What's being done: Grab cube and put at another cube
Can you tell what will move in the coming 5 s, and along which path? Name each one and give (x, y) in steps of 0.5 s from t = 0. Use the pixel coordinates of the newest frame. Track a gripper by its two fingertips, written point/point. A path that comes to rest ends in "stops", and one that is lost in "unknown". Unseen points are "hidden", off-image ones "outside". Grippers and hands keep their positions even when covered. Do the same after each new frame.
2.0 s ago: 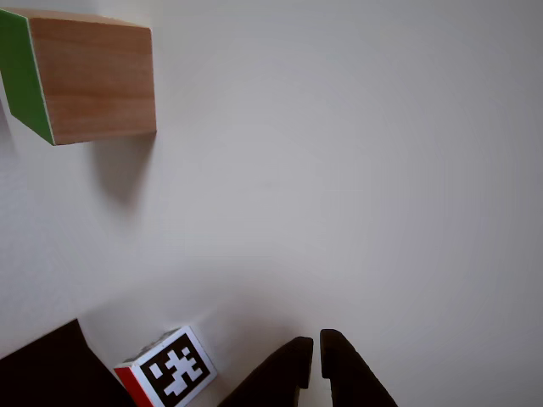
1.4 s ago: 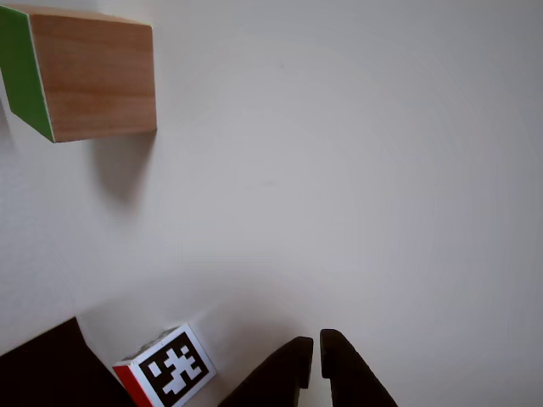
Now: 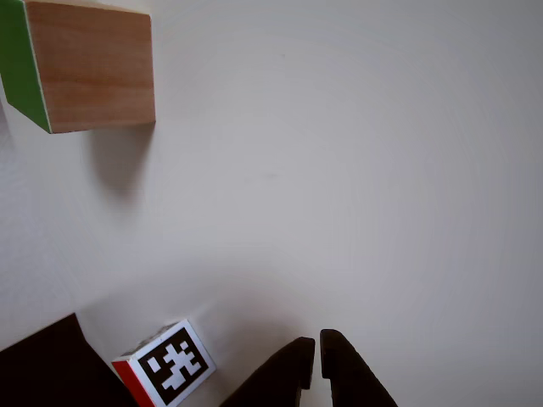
wooden cube with green face: (75, 64) (75, 64) (74, 59) (74, 59) (86, 66) (149, 97) (212, 128) (221, 184) (230, 215) (217, 248) (228, 216)
black gripper: (311, 338)/(325, 330) (311, 338)/(325, 330) (311, 338)/(325, 330) (311, 338)/(325, 330) (300, 337)/(325, 329) (250, 331)/(325, 327) (199, 325)/(326, 326) (143, 326)/(326, 325) (106, 333)/(326, 324) (92, 337)/(326, 324) (88, 337)/(326, 324)

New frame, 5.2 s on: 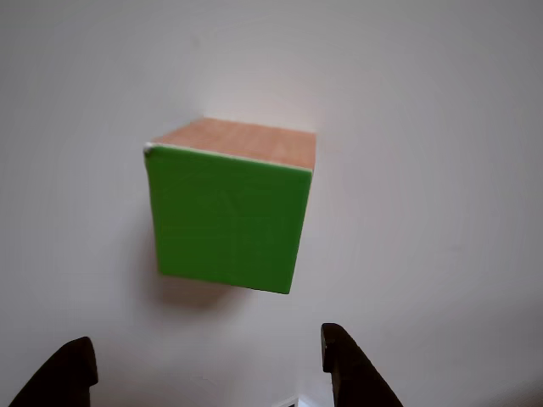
wooden cube with green face: (232, 203) (246, 224) (260, 244) (250, 282) (225, 314) (238, 343) stops
black gripper: (87, 337)/(326, 324) (108, 332)/(326, 324) (130, 327)/(326, 324) (118, 329)/(326, 324) (95, 335)/(326, 324) (143, 327)/(327, 324) (154, 326)/(327, 324) stops

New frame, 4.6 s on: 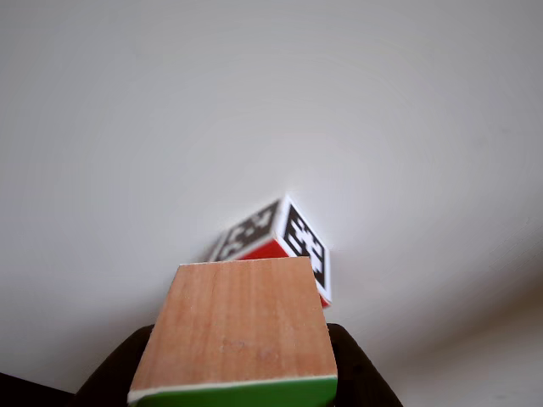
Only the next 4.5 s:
wooden cube with green face: (238, 345) (238, 346) (238, 346) (236, 345) (213, 332) (200, 253) (230, 326) (176, 401) (116, 402) (101, 401)
black gripper: (154, 325)/(327, 324) (154, 325)/(327, 325) (154, 326)/(327, 325) (152, 324)/(327, 323) (113, 331)/(326, 323) (97, 335)/(326, 323) (192, 329)/(325, 325) (288, 332)/(325, 328) (309, 338)/(325, 330) (310, 338)/(325, 330)

